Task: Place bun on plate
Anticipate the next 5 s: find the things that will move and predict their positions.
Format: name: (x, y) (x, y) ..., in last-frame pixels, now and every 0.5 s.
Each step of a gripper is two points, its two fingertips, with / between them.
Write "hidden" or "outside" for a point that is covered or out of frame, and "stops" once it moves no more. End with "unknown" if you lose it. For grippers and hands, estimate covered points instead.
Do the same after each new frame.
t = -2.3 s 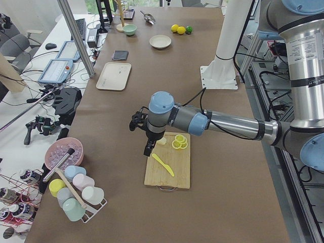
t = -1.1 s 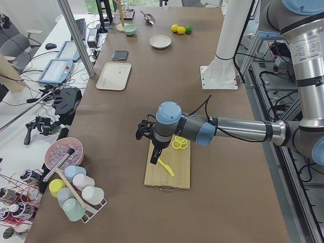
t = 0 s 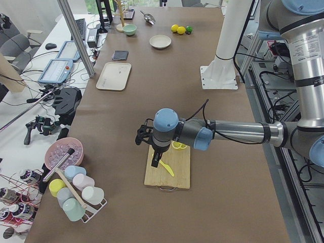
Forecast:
cream round plate: (160, 42) (160, 42) (160, 42) (160, 42) (160, 42) (160, 42) (160, 42) (160, 42) (159, 42) (158, 43) (158, 55)
robot's left gripper: (155, 164)/(161, 148) (154, 162)/(160, 146) (153, 160)/(159, 144) (153, 161)/(159, 145) (152, 163)/(159, 147) (151, 162)/(158, 146) (150, 162)/(157, 146) (149, 160)/(156, 145) (149, 159)/(156, 144) (149, 160)/(156, 144) (146, 153)/(151, 138)
robot's right gripper: (164, 6)/(162, 2) (164, 6)/(162, 2) (164, 7)/(161, 3) (162, 17)/(161, 13) (161, 26)/(161, 23) (158, 32)/(158, 29) (157, 36)/(157, 32) (158, 38)/(158, 35) (159, 38)/(159, 37) (157, 37)/(157, 37) (158, 49)/(158, 49)

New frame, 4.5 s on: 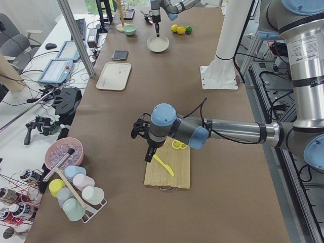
cream round plate: (158, 43) (158, 56) (160, 65) (161, 70) (160, 71) stops
small pale bun: hidden (161, 140) (161, 140) (161, 140) (161, 140) (161, 136) (161, 132) (161, 117) (162, 99) (162, 80) (163, 74)
robot's left gripper: (148, 160)/(155, 144) (146, 153)/(151, 138) (152, 143)/(155, 130) (154, 144)/(158, 133) (157, 144)/(160, 135) (159, 142)/(160, 138) (159, 135)/(159, 133) (155, 109)/(155, 107) (157, 81)/(157, 80) (161, 77)/(161, 75) (162, 76)/(163, 74)
robot's right gripper: (157, 38)/(157, 37) (159, 50)/(159, 50) (163, 60)/(163, 60) (163, 64)/(163, 64) (162, 64)/(162, 64) (162, 65)/(163, 64) (160, 62)/(162, 59) (155, 53)/(158, 51) (152, 40)/(153, 37) (155, 30)/(155, 26) (156, 28)/(156, 24)

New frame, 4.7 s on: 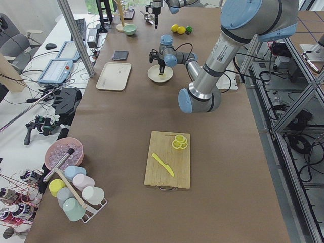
robot's left gripper: (161, 76)/(161, 75) (163, 76)/(163, 74) (163, 77)/(163, 69) (159, 74)/(159, 65) (149, 82)/(152, 73) (134, 112)/(141, 102) (138, 154)/(147, 139) (140, 168)/(148, 151) (142, 172)/(150, 155) (145, 175)/(152, 158) (145, 174)/(152, 157)
robot's right gripper: (156, 28)/(156, 25) (156, 28)/(156, 24) (156, 28)/(155, 24) (155, 26)/(155, 22) (153, 15)/(152, 11) (153, 7)/(152, 2) (154, 5)/(153, 0) (156, 4)/outside (157, 5)/(156, 1) (158, 6)/(157, 1) (159, 6)/(158, 2)

